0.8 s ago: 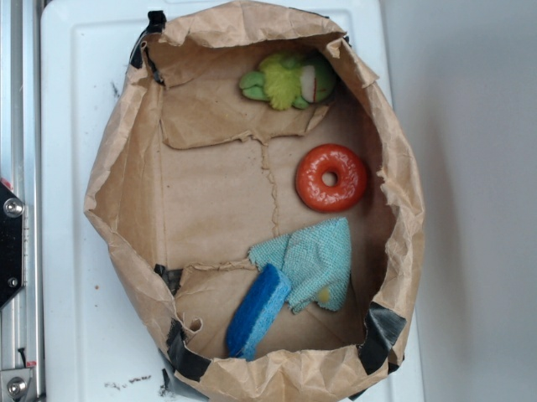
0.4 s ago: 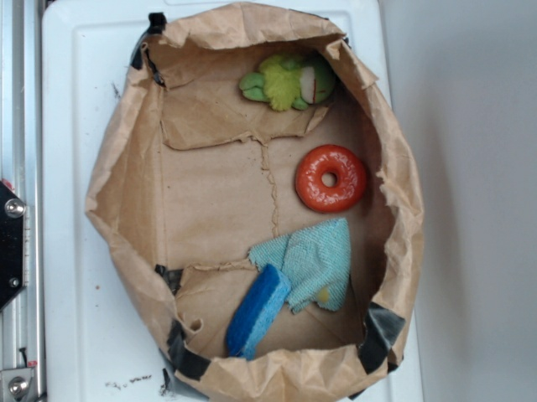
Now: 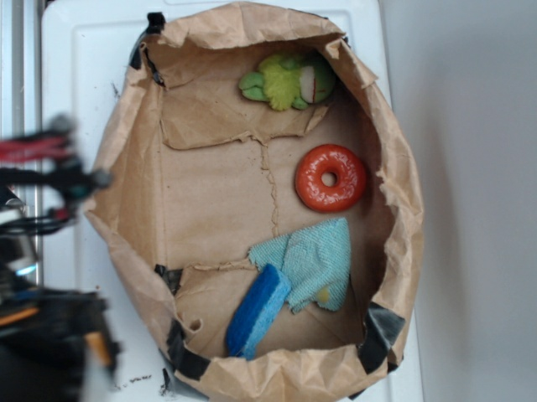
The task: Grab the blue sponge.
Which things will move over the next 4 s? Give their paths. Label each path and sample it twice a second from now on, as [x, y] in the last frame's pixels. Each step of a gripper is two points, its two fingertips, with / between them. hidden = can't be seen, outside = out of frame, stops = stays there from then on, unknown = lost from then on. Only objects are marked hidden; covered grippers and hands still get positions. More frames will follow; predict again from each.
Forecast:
blue sponge: [258, 312] [258, 312] [258, 312] [258, 312] [258, 312] hidden [267, 317] [256, 234] [250, 184]
black robot gripper: [4, 226]/[21, 272] [141, 231]/[176, 277] [230, 230]/[279, 271] [243, 233]/[298, 262] [231, 289]/[285, 314] [238, 303]/[289, 328] [248, 306]/[287, 327] [248, 209]/[291, 240] [248, 151]/[294, 188]

